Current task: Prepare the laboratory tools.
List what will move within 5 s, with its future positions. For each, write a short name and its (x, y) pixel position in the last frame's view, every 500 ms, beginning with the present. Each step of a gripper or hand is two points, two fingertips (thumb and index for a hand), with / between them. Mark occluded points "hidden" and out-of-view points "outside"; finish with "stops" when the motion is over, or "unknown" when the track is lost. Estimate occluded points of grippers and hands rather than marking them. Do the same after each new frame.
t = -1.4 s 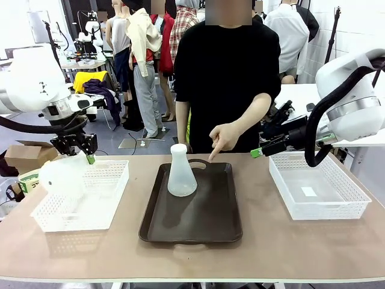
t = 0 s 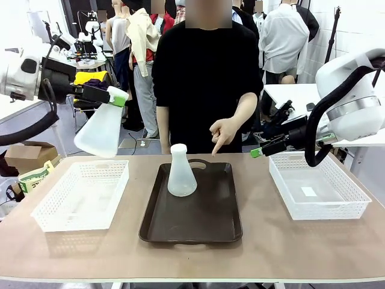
translucent white conical flask: (102, 125) (124, 141) (147, 158) (169, 172) (192, 181) (196, 191) (195, 199) (193, 203) stops
hand on the right: (213, 141)/(213, 155) (211, 141)/(210, 156) (209, 141)/(207, 157) (209, 141)/(208, 156) (212, 142)/(214, 154) (223, 130)/(225, 139) (236, 142)/(239, 150) (243, 155)/(246, 164) (242, 157)/(245, 166) stops
robot's left gripper: (126, 102)/(122, 101) (125, 110)/(125, 108) (141, 120)/(142, 116) (193, 161)/(197, 149) (208, 163)/(210, 154) (213, 176)/(214, 167) (211, 183)/(212, 175) (210, 188)/(211, 176) (198, 199)/(201, 182) (189, 196)/(192, 179) (189, 196)/(192, 180)

